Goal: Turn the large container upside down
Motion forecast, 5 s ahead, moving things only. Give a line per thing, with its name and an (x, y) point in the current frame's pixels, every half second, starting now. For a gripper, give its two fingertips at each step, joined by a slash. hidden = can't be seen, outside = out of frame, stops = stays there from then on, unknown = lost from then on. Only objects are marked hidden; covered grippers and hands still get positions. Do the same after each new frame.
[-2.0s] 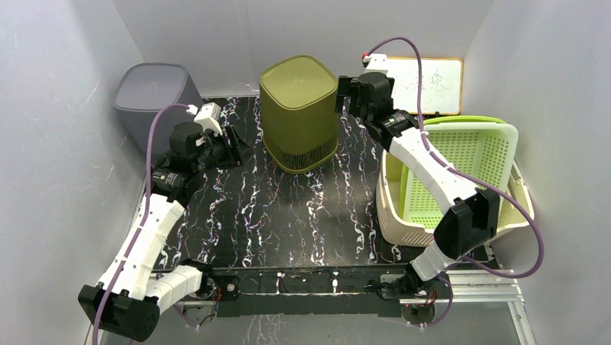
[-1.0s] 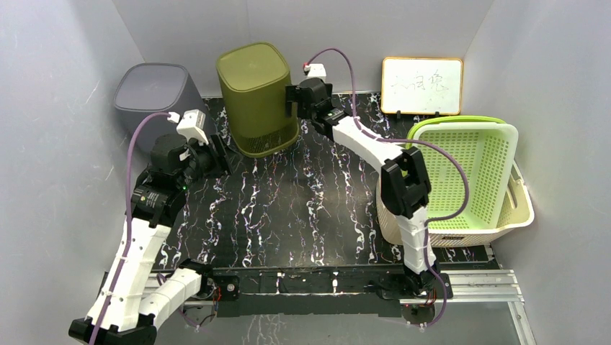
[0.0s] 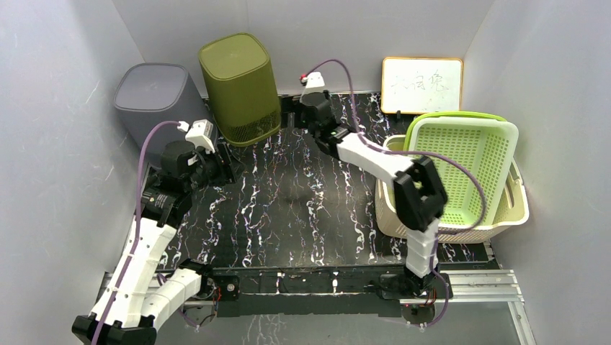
white perforated basket: (456, 173) (456, 173) (456, 173) (456, 173) (454, 172) (449, 170) (445, 168) (454, 172) (454, 172) (454, 172) (455, 167)
robot's left gripper: (231, 167)/(245, 166) (234, 173)/(255, 172) (237, 170)/(262, 169) (238, 174)/(262, 173) (237, 177)/(261, 176) (237, 179)/(261, 178) (236, 182)/(261, 181) (237, 185)/(261, 183) (236, 188)/(261, 186) (235, 191)/(259, 189) (233, 193)/(258, 191)
robot's right gripper: (281, 112)/(309, 109) (343, 112)/(378, 116) (386, 138)/(422, 147) (404, 145)/(428, 152) (419, 141)/(432, 146) (407, 136)/(432, 145) (399, 136)/(421, 143) (393, 132)/(418, 137) (405, 137)/(424, 141) (409, 141)/(420, 144) (416, 131)/(421, 132)

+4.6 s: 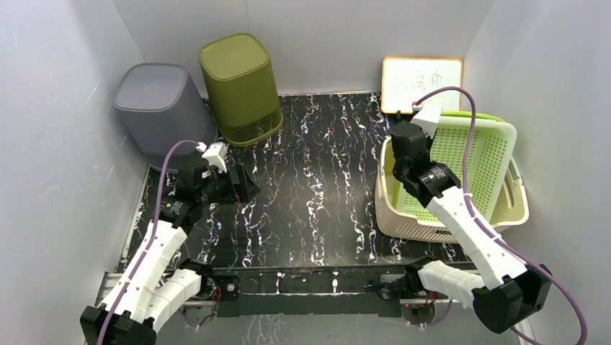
white perforated basket: (454, 172) (454, 165) (433, 128) (384, 124) (352, 109) (294, 167) (257, 184) (253, 194) (261, 201) (265, 210) (265, 218)
robot's left gripper: (235, 191)/(259, 189) (233, 192)/(257, 190) (227, 174)/(253, 173) (209, 144)/(238, 145) (191, 129)/(223, 130) (188, 121)/(221, 122) (192, 123)/(224, 123) (191, 126)/(223, 126) (194, 132)/(226, 131) (198, 138)/(229, 138) (201, 140)/(232, 139)
robot's right gripper: (410, 142)/(419, 144) (419, 122)/(424, 123) (432, 75)/(437, 77) (386, 70)/(391, 70) (360, 53)/(363, 53) (279, 123)/(281, 122) (246, 142)/(247, 142) (257, 144)/(257, 145) (281, 147)/(282, 148) (291, 155)/(294, 157) (300, 175)/(308, 179)

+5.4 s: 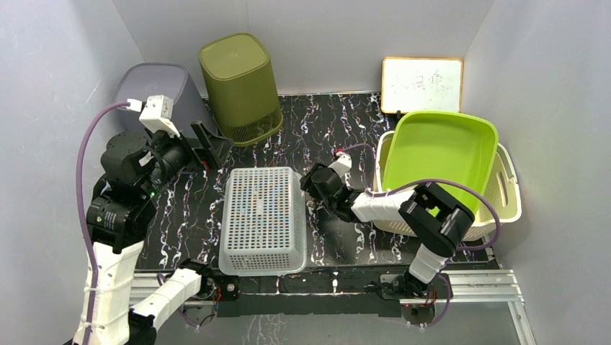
white perforated basket: (264, 221) (262, 221) (244, 220) (197, 221) (180, 222) stops
lime green tub: (439, 167) (439, 167) (439, 167) (439, 167) (439, 167) (439, 167) (439, 167) (439, 167) (447, 152) (454, 118) (451, 87)
robot's left gripper: (202, 140)/(232, 139) (208, 138)/(238, 136) (209, 139)/(239, 137) (209, 142)/(238, 141) (210, 144)/(239, 142) (211, 144)/(240, 142) (215, 144)/(243, 143) (219, 150)/(247, 148) (220, 151)/(247, 149) (219, 152)/(247, 151) (217, 147)/(244, 145)
robot's right gripper: (303, 178)/(313, 183) (302, 200)/(317, 201) (294, 223)/(309, 220) (240, 214)/(253, 208) (211, 222)/(223, 214) (249, 180)/(266, 172) (356, 131)/(380, 135) (392, 139)/(413, 146) (401, 144)/(410, 147) (409, 123)/(412, 125) (416, 56)/(420, 56)

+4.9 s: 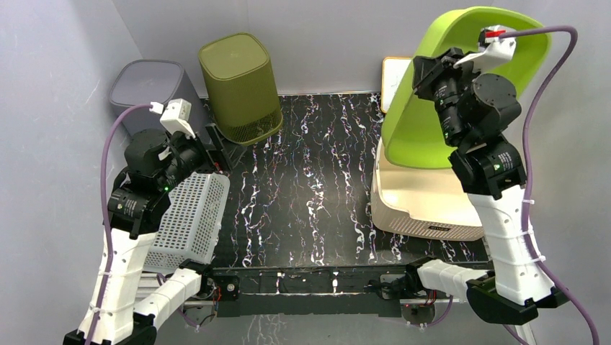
lime green tub: (460, 88) (359, 99) (306, 140) (264, 166) (254, 170) (262, 172) (260, 175) (264, 186) (267, 191) stops
robot's left gripper: (217, 147)/(245, 146) (205, 130)/(233, 132) (202, 131)/(231, 132) (202, 133)/(231, 134) (201, 134)/(230, 134) (200, 135)/(230, 136) (205, 139)/(234, 139) (207, 140)/(236, 140) (209, 141)/(237, 141) (210, 143)/(239, 142) (213, 145)/(241, 144)
robot's right gripper: (417, 56)/(421, 57) (322, 77)/(324, 77) (264, 129)/(266, 128) (235, 152)/(237, 151) (250, 147)/(251, 147) (289, 152)/(289, 153) (295, 147)/(296, 148) (311, 156)/(313, 158) (326, 182)/(329, 182) (314, 148)/(330, 146) (348, 143)/(381, 140)

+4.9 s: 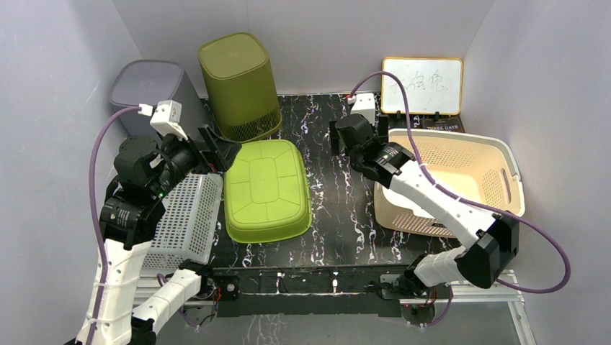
large cream basket: (448, 184) (448, 184) (448, 184) (449, 184) (442, 178) (388, 136) (332, 88) (332, 84) (336, 85) (334, 101) (336, 116)
robot's left gripper: (212, 143)/(240, 143) (219, 146)/(246, 145) (220, 150)/(247, 148) (217, 152)/(244, 151) (215, 154)/(242, 153) (212, 154)/(240, 153) (203, 151)/(232, 150) (199, 152)/(229, 152) (200, 151)/(230, 151) (206, 155)/(235, 155) (211, 157)/(239, 156)
robot's right gripper: (341, 140)/(374, 138) (367, 161)/(400, 160) (373, 180)/(390, 179) (376, 181)/(385, 180) (377, 179)/(380, 179) (347, 124)/(350, 125) (322, 79)/(324, 79) (350, 81)/(350, 82) (350, 86)/(349, 87) (377, 114)/(376, 116) (371, 151)/(369, 156)

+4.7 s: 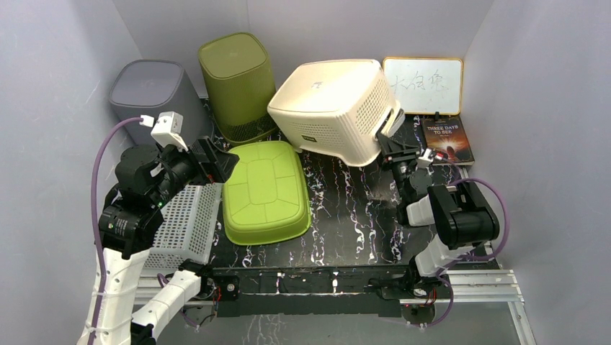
large cream basket: (335, 111) (337, 121) (338, 125) stops
robot's left gripper: (209, 156)/(237, 155) (212, 157)/(240, 156) (214, 157)/(242, 156) (214, 158)/(242, 156) (220, 161)/(247, 159) (227, 166)/(253, 163) (221, 170)/(249, 166) (220, 174)/(248, 170) stops
robot's right gripper: (377, 134)/(375, 138) (371, 151)/(370, 158) (379, 155)/(385, 166) (378, 161)/(387, 172) (388, 130)/(411, 144) (339, 133)/(370, 133) (292, 169)/(321, 155) (293, 166)/(322, 152) (295, 167)/(325, 154) (297, 167)/(327, 154) unknown

